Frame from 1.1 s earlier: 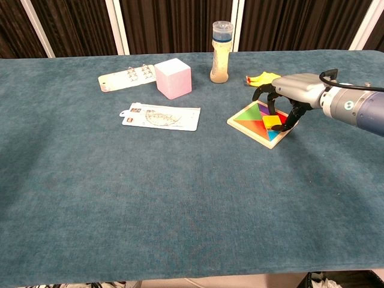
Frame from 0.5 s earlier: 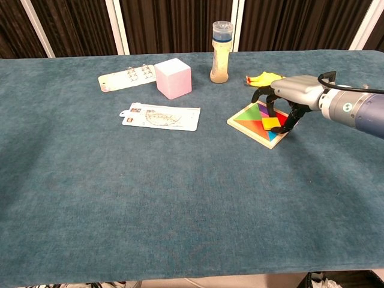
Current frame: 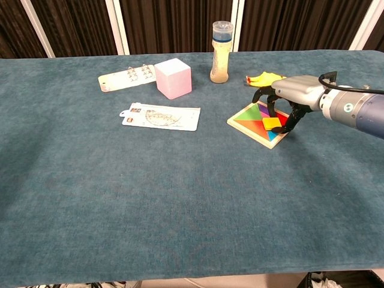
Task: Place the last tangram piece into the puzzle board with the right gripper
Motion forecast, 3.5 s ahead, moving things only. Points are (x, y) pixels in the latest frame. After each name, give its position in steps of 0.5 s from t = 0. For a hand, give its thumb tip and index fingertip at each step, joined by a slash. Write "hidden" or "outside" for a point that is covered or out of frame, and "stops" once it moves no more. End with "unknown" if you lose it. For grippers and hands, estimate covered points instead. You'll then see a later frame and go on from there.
five-fingered robot hand: (272, 130)/(272, 117) (272, 129)/(272, 117) (272, 127)/(270, 116) (268, 128)/(265, 115) (266, 132)/(263, 119) (275, 128)/(268, 111) (284, 119)/(271, 96) outside

